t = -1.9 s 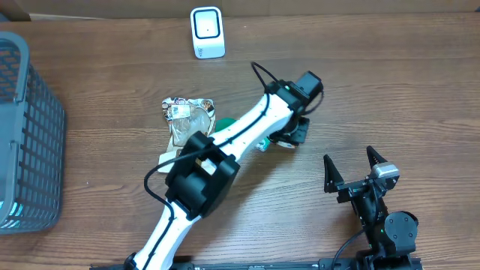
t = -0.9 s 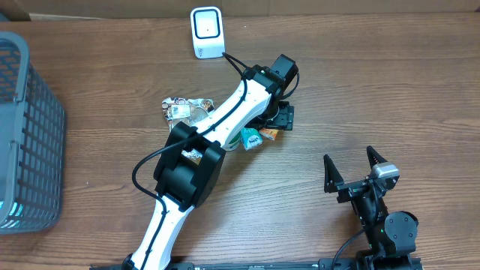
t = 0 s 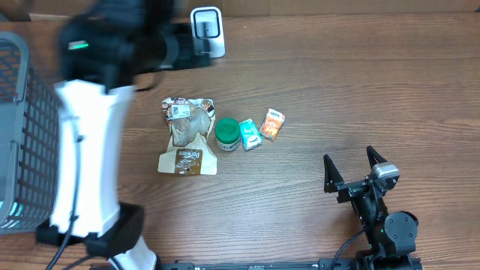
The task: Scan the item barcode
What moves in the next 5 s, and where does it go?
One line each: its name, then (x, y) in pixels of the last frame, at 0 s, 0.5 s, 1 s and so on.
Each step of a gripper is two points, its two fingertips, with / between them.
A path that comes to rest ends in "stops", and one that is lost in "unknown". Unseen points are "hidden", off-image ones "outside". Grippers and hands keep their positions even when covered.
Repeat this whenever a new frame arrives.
robot's left gripper: (156, 57)/(202, 48) outside/(5, 79) outside outside/(1, 183) (0, 217)/(17, 191) (7, 210)/(8, 209) (5, 199)/(6, 199) outside (118, 65)/(119, 65) (187, 114)/(187, 114) (165, 133)/(165, 133)

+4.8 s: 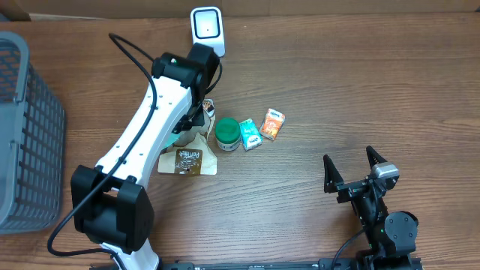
light blue wipes packet: (168, 133) (156, 142) (153, 144) stops
robot's left gripper: (172, 126)/(173, 126) (158, 135)/(159, 135) (153, 132)/(178, 130) (127, 90)/(168, 90) (71, 97)/(114, 91) (63, 98)/(108, 92) stops
robot's right gripper: (327, 156)/(365, 147) (327, 156)/(365, 147) (327, 156)/(365, 147) (327, 156)/(365, 147) (327, 156)/(365, 147) (327, 156)/(365, 147) (327, 156)/(365, 147) (327, 156)/(365, 147) (321, 160)/(358, 145) (318, 144)/(355, 128) (301, 96)/(331, 94)

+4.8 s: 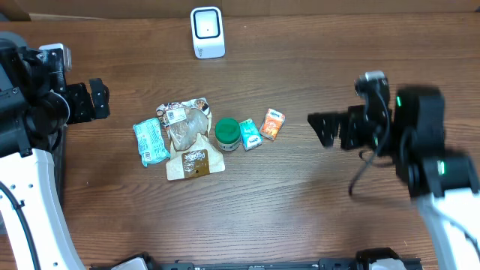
orange tissue pack: (272, 124) (272, 124) (274, 126) (275, 128) (275, 130) (269, 129) (268, 128) (269, 126) (269, 124) (267, 114) (265, 104)
robot's right gripper: (310, 117)/(345, 109) (285, 86)/(301, 88) (258, 95)/(265, 96) (267, 110)/(270, 111) (297, 126)/(301, 127) (285, 136)/(288, 136) (277, 129)/(287, 129) (275, 134)/(278, 134) (278, 125)/(278, 125) (278, 96)/(278, 96) (279, 94)/(279, 94)

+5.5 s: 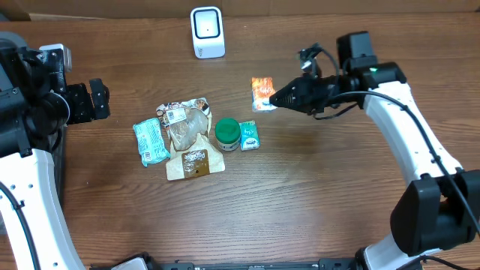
orange tissue pack: (263, 94) (250, 13) hidden hidden hidden hidden (301, 29) (338, 85) (344, 115) (348, 120) (348, 120)
robot's right gripper: (271, 101)/(272, 101) (257, 24)/(257, 24) (223, 21)/(224, 21) (214, 31)/(214, 31) (212, 30)/(212, 30) (219, 23)/(219, 23) (325, 49)/(325, 49) (340, 95)/(340, 95) (348, 115)/(353, 118) (330, 105)/(352, 120) (269, 121)/(290, 127)

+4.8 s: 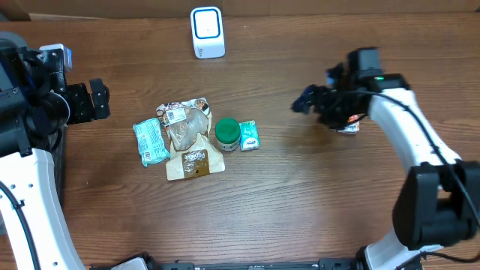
teal tissue pack: (249, 136) (249, 136) (249, 136) (251, 129) (253, 121) (255, 114) (258, 105) (259, 100) (258, 100) (259, 100) (256, 8)
robot's right gripper: (293, 108)/(317, 119) (254, 132)/(273, 136) (251, 140)/(259, 142) (252, 140)/(260, 143) (261, 140)/(261, 140) (258, 115)/(258, 115) (264, 108)/(264, 108) (264, 108)/(264, 108) (264, 108)/(264, 108) (266, 100)/(266, 100) (257, 0)/(257, 0)

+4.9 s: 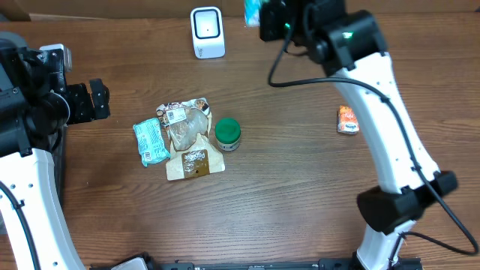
teal tissue pack: (256, 8) hidden (205, 27) hidden hidden (295, 6) (332, 97) (341, 119) (341, 118) (314, 119) (314, 119)
robot's right gripper: (263, 12)/(263, 12) (222, 3)/(223, 3) (212, 28)/(212, 27) (212, 21)/(212, 21) (220, 22)/(220, 22) (312, 38)/(312, 38) (338, 99)/(338, 99) (345, 119)/(350, 120) (352, 116)/(365, 122) (320, 94)/(333, 98) (229, 109)/(258, 99)

